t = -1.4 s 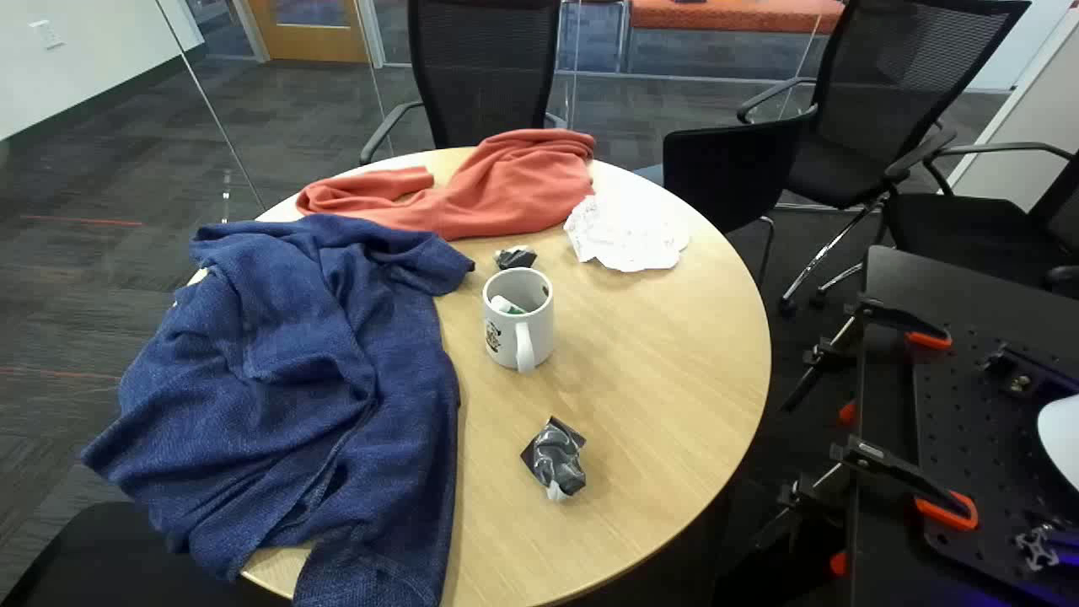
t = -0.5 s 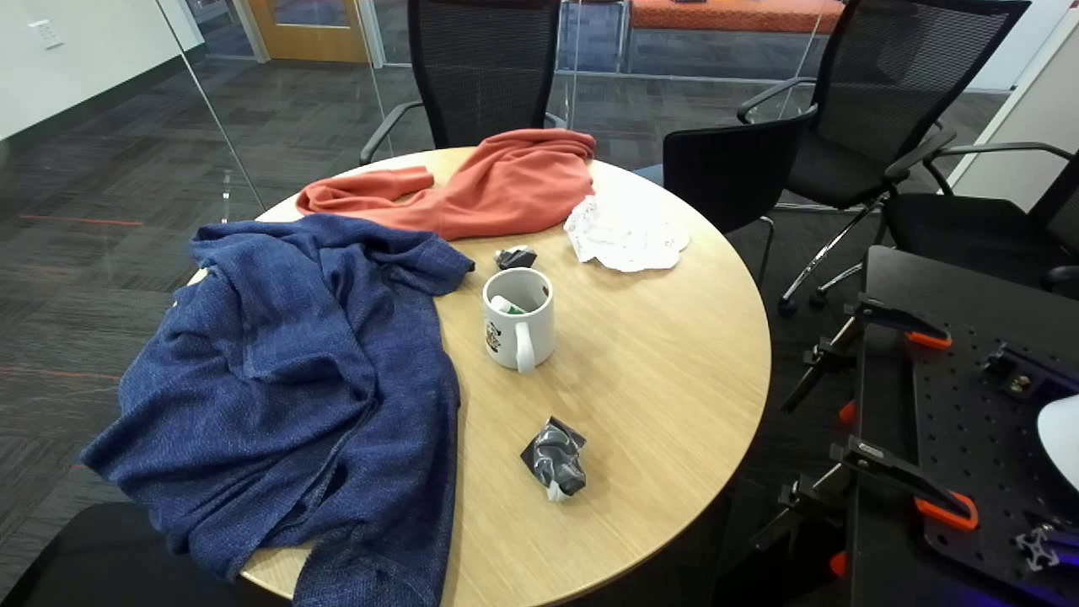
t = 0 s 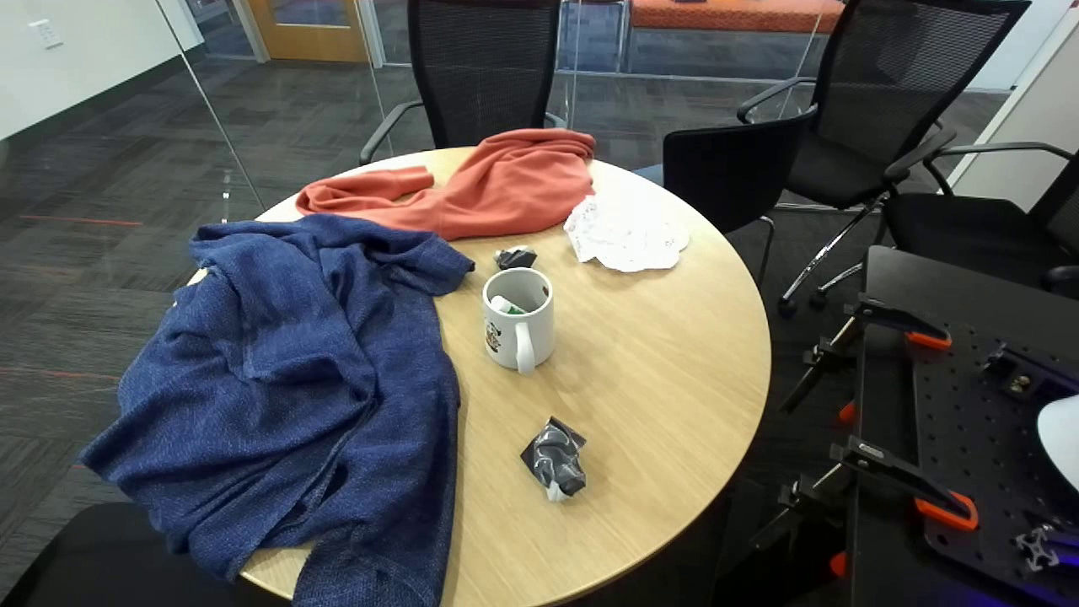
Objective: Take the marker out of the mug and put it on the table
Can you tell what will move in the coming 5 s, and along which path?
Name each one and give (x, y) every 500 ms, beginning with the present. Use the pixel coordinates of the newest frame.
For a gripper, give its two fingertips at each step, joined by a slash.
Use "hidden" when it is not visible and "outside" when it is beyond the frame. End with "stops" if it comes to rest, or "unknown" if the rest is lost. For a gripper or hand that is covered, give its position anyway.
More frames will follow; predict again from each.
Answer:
gripper: outside (720, 24)/(785, 104) (714, 31)/(779, 112) (601, 95)/(637, 165) (555, 169)/(601, 228) (540, 196)/(589, 251) (532, 194)/(580, 249) (524, 197)/(574, 242) (506, 224)/(559, 262) (507, 244)/(557, 277) (510, 264)/(534, 281)

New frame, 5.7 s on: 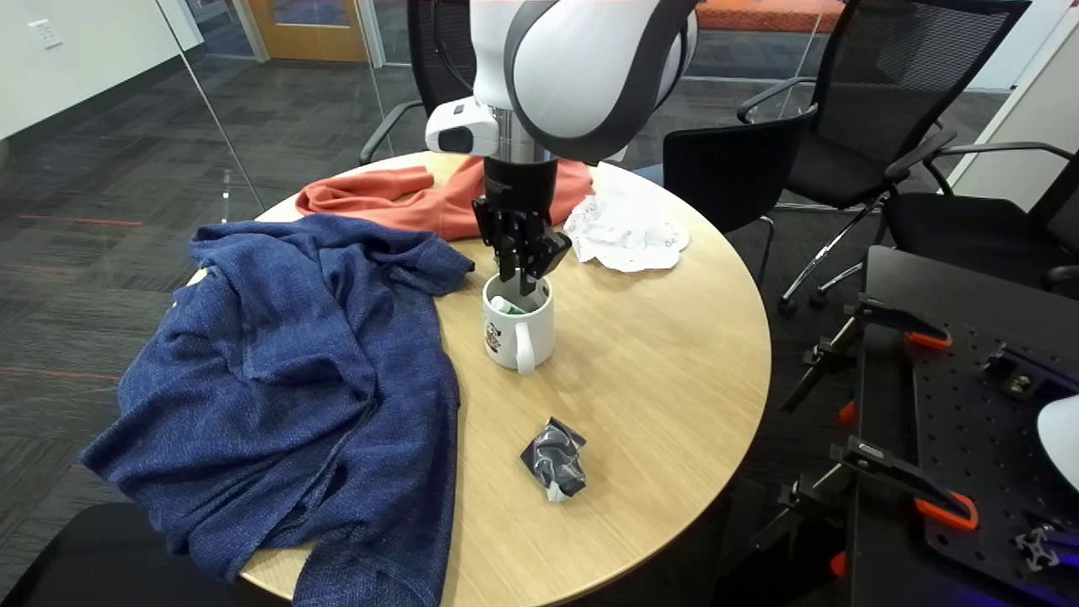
green and white marker: (516, 315) (516, 315) (516, 315) (514, 318) (510, 303) (509, 252) (529, 182) (577, 227) (626, 272) (656, 314) (651, 352)
gripper: (507, 278)/(526, 291) (505, 285)/(523, 297) (502, 294)/(521, 307) (502, 303)/(512, 310) (497, 288)/(506, 296) (492, 235)/(501, 243) (515, 160)/(523, 171) (592, 167)/(599, 178) (644, 244)/(652, 255) (634, 304)/(642, 316) (639, 350)/(647, 361)

